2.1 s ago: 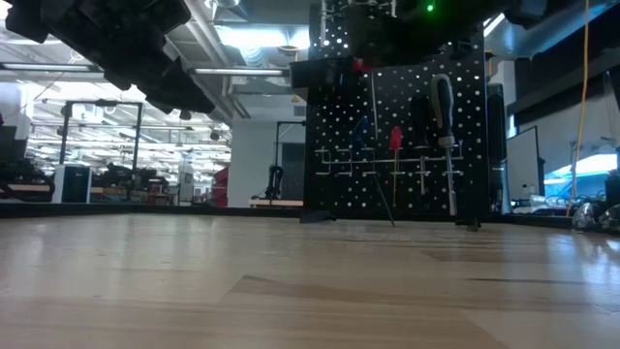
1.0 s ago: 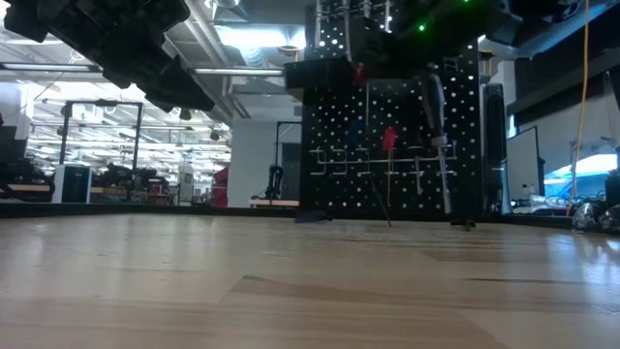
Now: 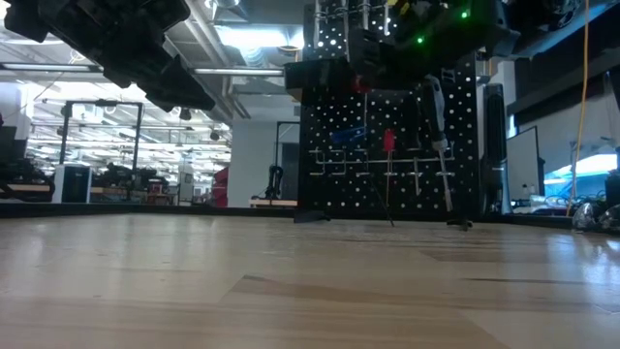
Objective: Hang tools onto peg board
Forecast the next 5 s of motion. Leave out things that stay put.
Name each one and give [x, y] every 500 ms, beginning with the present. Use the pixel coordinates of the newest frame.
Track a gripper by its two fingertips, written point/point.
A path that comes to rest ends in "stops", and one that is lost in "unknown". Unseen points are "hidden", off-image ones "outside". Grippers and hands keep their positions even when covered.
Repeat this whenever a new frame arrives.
red T-handle hex key: [367, 111] [368, 119] [367, 135] [367, 148] [370, 163] stops
robot's right gripper: [363, 76]/[369, 77] [363, 83]/[369, 84] [365, 94]/[371, 95] [363, 106]/[369, 107] [355, 92]/[373, 95] outside/[356, 0] [466, 55]/[473, 70] outside [616, 185]/outside [612, 198]/outside [591, 220]/[606, 213]

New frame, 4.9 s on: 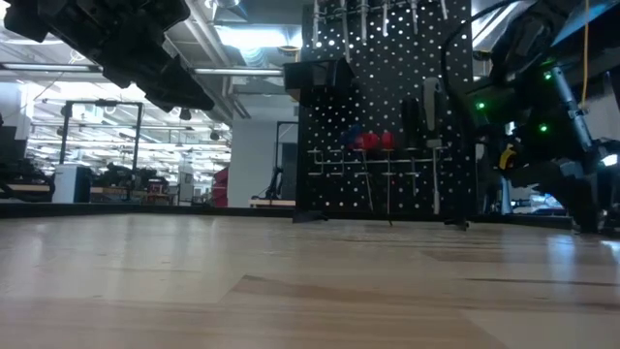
clear safety glasses: [598, 217] [598, 216] [578, 186] [485, 81] [345, 9] [320, 12] [315, 12] [308, 16] [299, 23] stops
robot's left gripper: [210, 106]/[200, 96] [210, 106]/[200, 95] [210, 106]/[200, 95] [220, 79]/[207, 56] outside outside outside outside outside outside outside
robot's right gripper: [596, 217]/[610, 210] [597, 224]/[608, 219] [595, 205]/[596, 205] [468, 41]/[467, 45] outside outside outside outside stops

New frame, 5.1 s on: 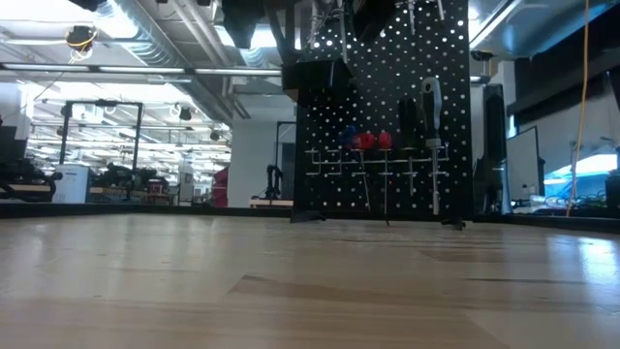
clear safety glasses: [299, 23] [276, 38] [256, 53] [254, 64] [252, 76] [256, 85] [274, 91] [277, 118] [287, 130] [301, 128] [303, 128]
robot's left gripper: outside [251, 47]/[243, 27] [226, 52]/[213, 26] [257, 52]/[243, 27] [256, 44]/[255, 42] [249, 97]/[248, 97] [271, 94]/[270, 93] [278, 109]/[278, 108] [290, 118]/[290, 118] [309, 119]/[308, 119] [310, 123]/[310, 123]
robot's right gripper: outside outside [231, 1]/[233, 5] outside outside outside outside/[403, 2] [390, 52]/[389, 61] [390, 56]/[389, 66] stops

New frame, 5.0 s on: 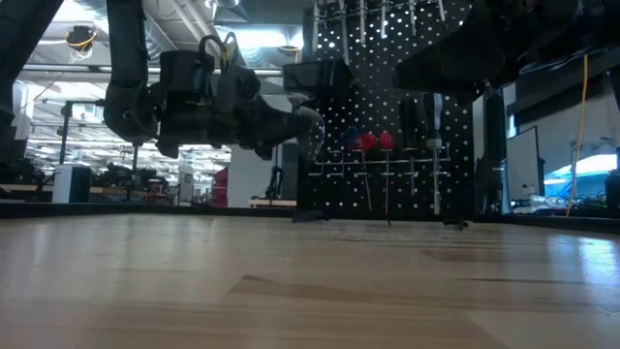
clear safety glasses: [303, 128] [304, 125] [305, 125] [306, 125] [305, 128] [308, 136] [311, 145] [314, 154] [311, 161] [305, 171] [303, 180]
robot's left gripper: [310, 123]/[310, 123] [311, 115]/[311, 115] [313, 129]/[313, 128] [314, 119]/[314, 118] [314, 117]/[314, 117] [314, 127]/[314, 126] [317, 138]/[317, 138] [321, 154]/[321, 154] [317, 162]/[317, 161] [310, 178]/[310, 178] [305, 190]/[305, 190]

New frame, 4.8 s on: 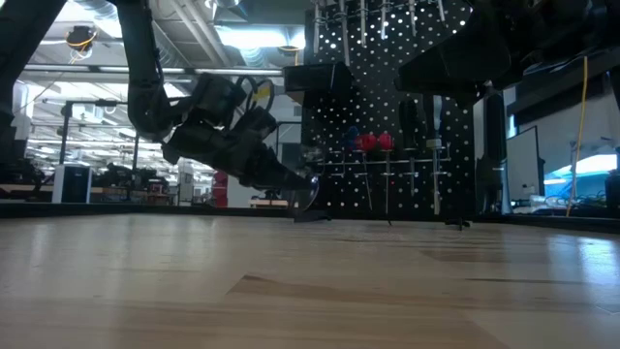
robot's left gripper: [306, 184]/[306, 183] [305, 192]/[305, 192] [306, 192]/[306, 192] [294, 174]/[293, 172] [305, 173]/[309, 173] [304, 172]/[311, 172] [316, 176]/[324, 177] [319, 178]/[320, 178] [319, 163]/[320, 163] [309, 167]/[310, 167] [305, 171]/[308, 169]
robot's right gripper: [394, 58]/[391, 69] [394, 58]/[391, 69] [394, 59]/[392, 70] [394, 59]/[392, 70] [393, 60]/[391, 71] [394, 69]/[392, 77] stops

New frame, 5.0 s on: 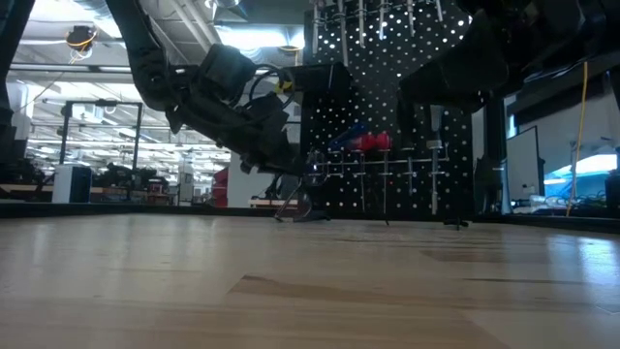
robot's left gripper: [305, 171]/[308, 169] [279, 153]/[283, 148] [247, 171]/[248, 169] [252, 165]/[253, 164] [250, 168]/[251, 167] [251, 161]/[252, 159] [256, 102]/[255, 101] [202, 87]/[202, 87] [189, 96]/[189, 96] [176, 102]/[176, 102] [170, 89]/[170, 88]
robot's right gripper: [396, 72]/[394, 81] [396, 74]/[395, 82] [419, 24]/[423, 30] [425, 70]/[431, 72] [431, 80]/[437, 80] [426, 56]/[431, 59] [414, 12]/[414, 14] [457, 51]/[457, 51] [469, 83]/[469, 83] [483, 83]/[483, 84] [496, 64]/[496, 64]

